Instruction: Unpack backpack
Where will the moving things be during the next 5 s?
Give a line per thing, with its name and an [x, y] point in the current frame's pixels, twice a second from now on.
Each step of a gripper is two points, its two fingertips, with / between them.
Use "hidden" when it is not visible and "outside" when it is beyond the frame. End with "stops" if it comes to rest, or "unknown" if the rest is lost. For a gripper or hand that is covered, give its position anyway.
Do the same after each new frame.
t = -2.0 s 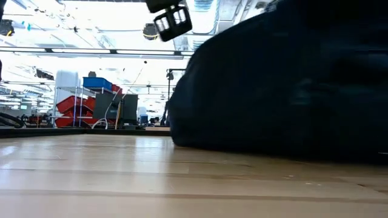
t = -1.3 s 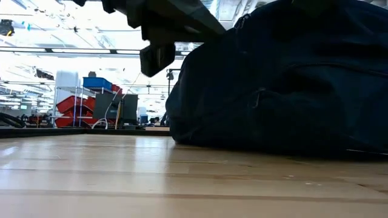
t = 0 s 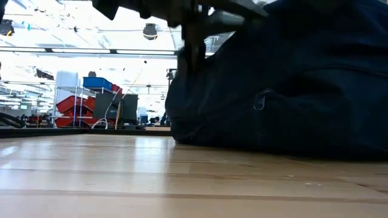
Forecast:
dark navy backpack: [294, 82] [291, 71] [288, 70] [285, 70] [288, 76] [290, 81] [290, 81] [291, 80] [292, 80] [299, 88] [302, 92]
robot's left gripper: [266, 23]/[267, 19] [221, 0]/[221, 0] [190, 22]/[190, 22] outside [222, 6]/[222, 6] outside outside outside [188, 20]/[188, 20] [177, 70]/[177, 70] [153, 89]/[153, 89]
robot's right gripper: [290, 34]/[290, 34] [317, 5]/[317, 5] [324, 3]/[324, 3] [364, 2]/[363, 3] outside outside [245, 31]/[241, 40] [273, 31]/[273, 31] [299, 9]/[299, 9] outside outside

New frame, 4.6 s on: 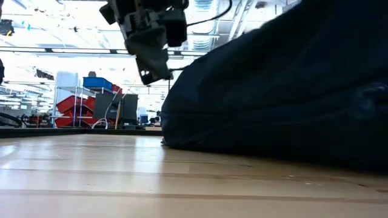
dark navy backpack: [300, 90] [302, 92] [301, 93] [300, 94] [300, 95] [301, 97] [275, 100] [220, 104] [212, 105] stops
robot's left gripper: [167, 78]/[167, 78] [156, 89]/[156, 89] [156, 92]/[157, 89] [166, 85]/[168, 80] [165, 68]/[164, 61] [148, 39]/[147, 37] [142, 4]/[142, 4] outside outside [115, 16]/[115, 16] [91, 33]/[91, 33]
robot's right gripper: outside outside outside outside/[374, 26] outside outside [368, 92]/[368, 92] [264, 45]/[264, 45] outside [294, 21]/[294, 21] [313, 37]/[313, 37]

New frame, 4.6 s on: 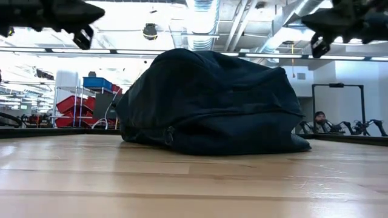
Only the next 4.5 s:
robot's left gripper: [105, 12]/[105, 12] [92, 44]/[92, 44] [91, 54]/[91, 54] stops
robot's right gripper: [301, 20]/[301, 20] [314, 47]/[314, 47] [313, 50]/[313, 50] stops

